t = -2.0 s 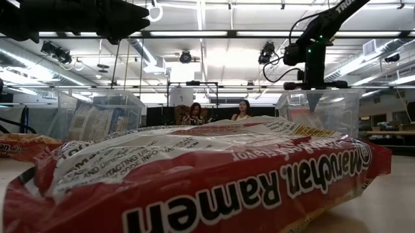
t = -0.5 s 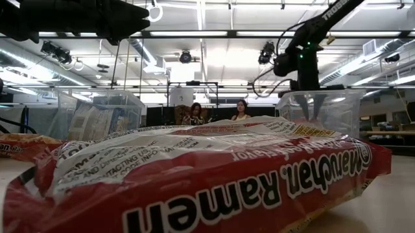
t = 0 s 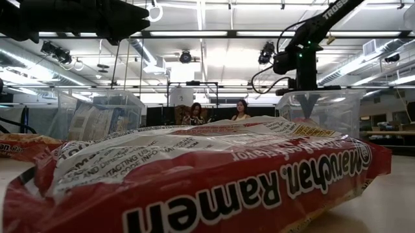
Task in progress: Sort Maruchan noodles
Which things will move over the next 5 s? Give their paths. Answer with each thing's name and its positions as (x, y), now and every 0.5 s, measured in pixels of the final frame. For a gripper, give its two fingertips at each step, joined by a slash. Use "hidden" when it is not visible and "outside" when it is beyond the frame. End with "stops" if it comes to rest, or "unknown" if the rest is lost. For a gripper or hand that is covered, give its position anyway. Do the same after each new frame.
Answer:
orange ramen packet: (306, 131) (308, 122) (311, 124) (314, 127) (322, 133) stops
robot's left gripper: (150, 22)/(149, 12) (150, 22)/(149, 12) (150, 24)/(149, 14) (150, 24)/(149, 14) (150, 24)/(149, 14) (149, 14)/(144, 2) outside (155, 9)/outside outside outside outside
robot's right gripper: (307, 118)/(307, 118) (306, 101)/(306, 101) (307, 113)/(308, 113) (309, 112)/(316, 111) (306, 112)/(307, 112) (279, 80)/(280, 80) (242, 12)/(242, 12) (237, 5)/(237, 6) outside (288, 39)/(287, 46) (272, 91)/(273, 93)

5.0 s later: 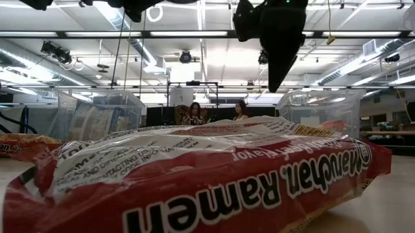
orange ramen packet: hidden hidden hidden hidden hidden (254, 135) (252, 102) (251, 94) (250, 85) (236, 81) hidden
robot's left gripper: outside (160, 48)/(159, 44) (144, 5)/outside (150, 23)/(148, 17) (153, 37)/(154, 32) (159, 45)/(161, 42) (196, 45)/(195, 40) (206, 56)/(202, 49) (220, 48)/(215, 38) (224, 62)/(221, 53) (222, 62)/(222, 62)
robot's right gripper: (272, 91)/(273, 93) (267, 131)/(267, 126) (268, 148)/(268, 140) (274, 154)/(275, 144) (270, 154)/(270, 150) (266, 110)/(266, 109) (262, 70)/(262, 70) (261, 69)/(261, 69) (257, 53)/(257, 53) (238, 43)/(238, 43) (233, 41)/(233, 41)

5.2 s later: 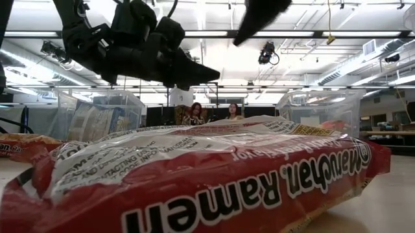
orange ramen packet: hidden hidden hidden hidden (241, 110) (242, 87) (242, 89) (236, 90) (242, 91) (275, 56) (301, 73)
robot's left gripper: (220, 75)/(220, 75) (214, 112)/(208, 117) (223, 140)/(219, 153) (229, 145)/(229, 146) (231, 73)/(231, 73) (230, 64)/(230, 64) (228, 69)/(228, 69) (229, 65)/(229, 64) (217, 48)/(219, 46) (200, 47)/(201, 44) (200, 47)/(201, 45)
robot's right gripper: (236, 45)/(236, 45) (241, 91)/(236, 90) (265, 89)/(261, 86) (269, 86)/(264, 81) (267, 37)/(265, 37) (246, 54)/(249, 51) (236, 64)/(239, 64) (237, 68)/(237, 68) (244, 74)/(244, 74) (279, 29)/(279, 29) (321, 52)/(322, 52)

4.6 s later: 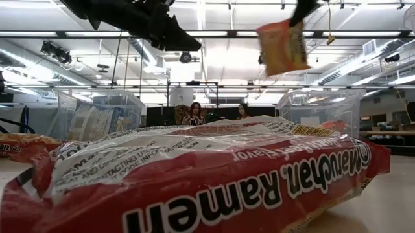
orange ramen packet: (283, 47) (305, 80) (318, 104) (319, 114) (317, 116) (323, 119) stops
robot's left gripper: (199, 48)/(201, 46) (200, 47)/(202, 44) (200, 46)/(202, 43) (200, 46)/(202, 43) (200, 46)/(202, 43) (200, 46)/(202, 43) (198, 51)/(200, 48) (178, 52)/(179, 49) (183, 5)/outside (182, 5)/outside (169, 43)/(161, 29)
robot's right gripper: (290, 26)/(290, 26) (323, 63)/(323, 63) (319, 84)/(319, 84) (315, 98)/(315, 98) (314, 101)/(314, 101) (326, 100)/(328, 101) (311, 101)/(316, 102) (297, 102)/(306, 105) (282, 63)/(289, 68) (294, 79)/(300, 82) (340, 126)/(351, 118)

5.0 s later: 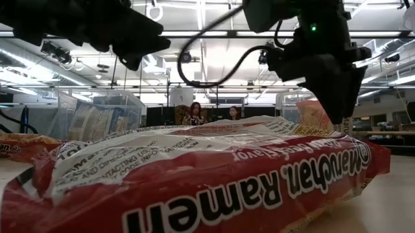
orange ramen packet: hidden hidden hidden hidden hidden (259, 36) (268, 35) (277, 36) (270, 39) (253, 31) (246, 19)
robot's left gripper: (169, 43)/(161, 29) (105, 11)/outside (119, 17)/outside (171, 2)/outside outside outside (217, 8)/outside outside outside outside outside
robot's right gripper: (340, 126)/(351, 118) (356, 159)/(372, 150) (335, 156)/(340, 154) (312, 104)/(312, 104) (293, 45)/(293, 45) outside outside outside (283, 4)/(283, 4) (273, 3)/(272, 3) outside

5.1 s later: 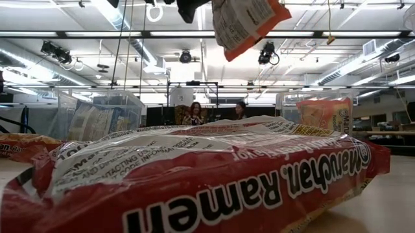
orange ramen packet: (246, 17) (249, 14) (240, 12) (231, 9) (215, 21) (216, 27) (217, 25) (218, 24) (253, 37) (309, 57) (310, 92)
robot's left gripper: outside outside outside outside outside (207, 3)/(207, 3) outside outside outside outside (203, 11)/(207, 2)
robot's right gripper: outside outside outside outside outside outside outside/(225, 5) (224, 1)/(224, 2) (248, 5)/(248, 5) (304, 38)/(304, 38) (306, 78)/(306, 78)

